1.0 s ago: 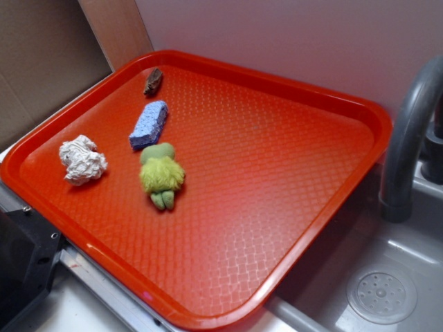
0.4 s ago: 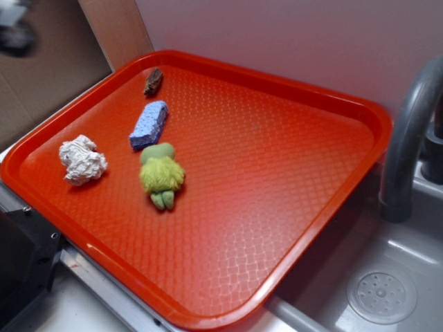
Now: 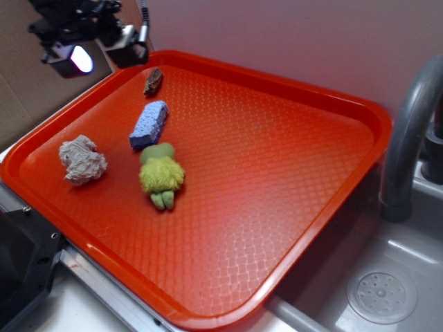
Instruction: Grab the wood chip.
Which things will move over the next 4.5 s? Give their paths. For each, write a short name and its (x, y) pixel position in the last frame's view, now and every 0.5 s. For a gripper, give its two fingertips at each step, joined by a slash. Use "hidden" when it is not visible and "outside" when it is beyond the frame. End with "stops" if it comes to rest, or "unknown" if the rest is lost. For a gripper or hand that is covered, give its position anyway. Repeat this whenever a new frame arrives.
brown wood chip: (153, 82) (153, 82) (153, 82) (153, 81) (156, 81) (163, 79) (162, 80) (139, 82) (103, 84) (93, 37)
robot's right gripper: (79, 60)/(124, 52) (117, 76)/(160, 65) (126, 89)/(168, 84) (137, 85)/(177, 81) (142, 80)/(183, 77) (150, 81)/(182, 79) (154, 82)/(176, 81) (151, 85)/(171, 85) (127, 85)/(144, 87) (111, 43)/(128, 45)

